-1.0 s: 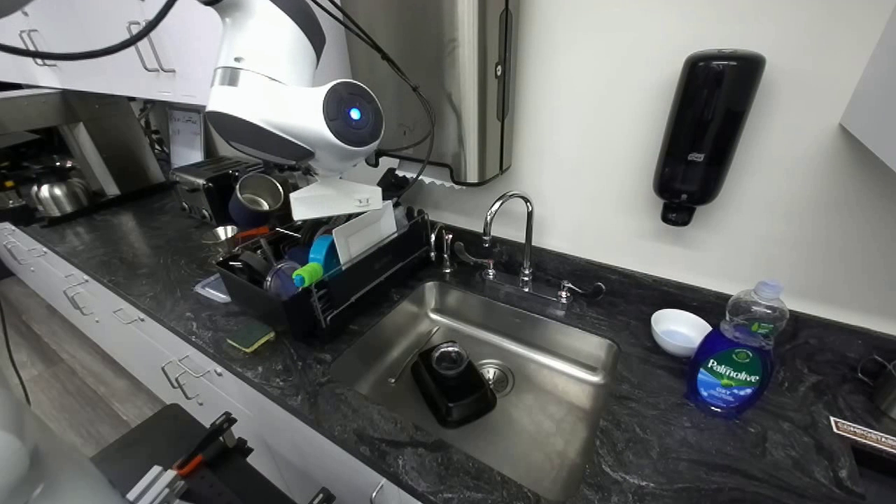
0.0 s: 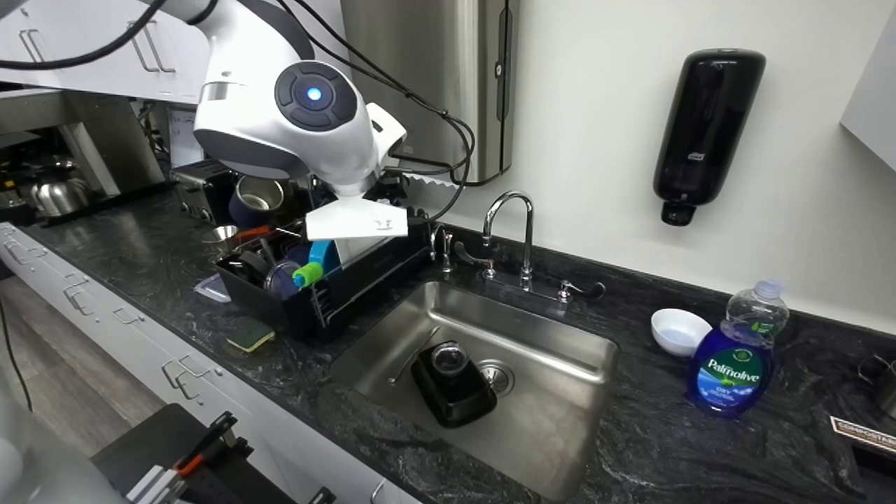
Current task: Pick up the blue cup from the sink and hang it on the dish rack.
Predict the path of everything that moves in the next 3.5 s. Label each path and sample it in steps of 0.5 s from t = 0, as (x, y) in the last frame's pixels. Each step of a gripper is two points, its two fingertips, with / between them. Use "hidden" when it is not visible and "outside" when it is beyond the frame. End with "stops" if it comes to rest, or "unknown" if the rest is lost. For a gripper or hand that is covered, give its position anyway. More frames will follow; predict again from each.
gripper: (389, 199)/(341, 201) (413, 243)/(367, 239) (435, 278)/(390, 270) (449, 295)/(405, 286) (458, 298)/(417, 289) (457, 363)/(417, 350) (466, 378)/(425, 365) (465, 310)/(423, 305)

